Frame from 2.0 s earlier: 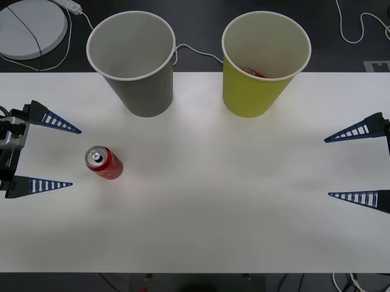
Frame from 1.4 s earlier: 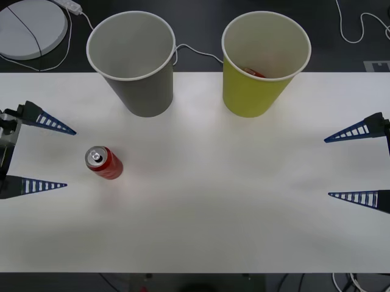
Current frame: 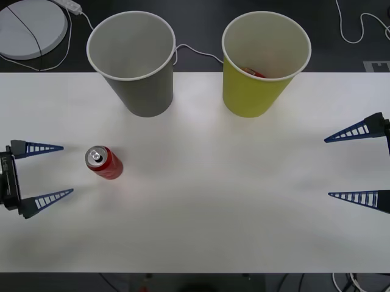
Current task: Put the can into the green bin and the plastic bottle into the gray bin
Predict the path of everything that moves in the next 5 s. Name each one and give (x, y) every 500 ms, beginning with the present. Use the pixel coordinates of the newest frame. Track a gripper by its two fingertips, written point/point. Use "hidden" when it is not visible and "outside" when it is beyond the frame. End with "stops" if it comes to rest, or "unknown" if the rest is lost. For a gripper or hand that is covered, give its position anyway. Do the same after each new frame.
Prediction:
red soda can: (104, 162) (104, 162) (104, 162) (104, 162) (104, 162) (105, 162) (108, 160) (97, 156) (84, 151) (77, 139) (79, 125)
robot's left gripper: (72, 190)/(64, 151) (85, 189)/(72, 154) (98, 185)/(84, 152) (112, 181)/(97, 149) (127, 175)/(111, 145) (127, 168)/(117, 150) (124, 162)/(120, 154) (114, 162)/(110, 154) (99, 161)/(97, 152) (92, 148)/(91, 139) (95, 133)/(93, 125)

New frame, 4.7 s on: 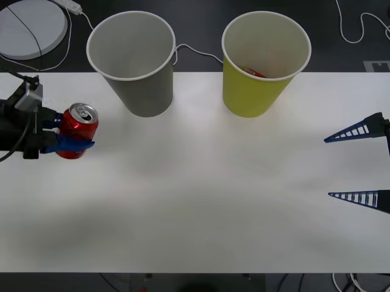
red soda can: (77, 131) (81, 119) (85, 108) (107, 85) (153, 46) (220, 20) (264, 10) (284, 7) (267, 47) (253, 73) (250, 77)
robot's left gripper: (93, 140)/(92, 131) (97, 128)/(94, 119) (100, 122)/(96, 112) (121, 99)/(117, 90) (160, 61)/(156, 51) (230, 32)/(224, 23) (271, 19)/(265, 9) (294, 13)/(287, 3) (302, 19)/outside (303, 27)/outside (273, 19)/outside

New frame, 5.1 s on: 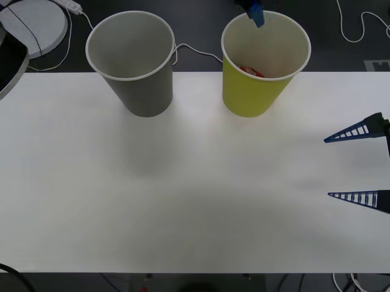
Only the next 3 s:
robot's left gripper: (264, 21)/outside (193, 51)/(179, 8) (129, 83)/(124, 36) (77, 124)/(77, 76) (57, 164)/(62, 115) (52, 186)/(61, 139) (55, 193)/(65, 147)

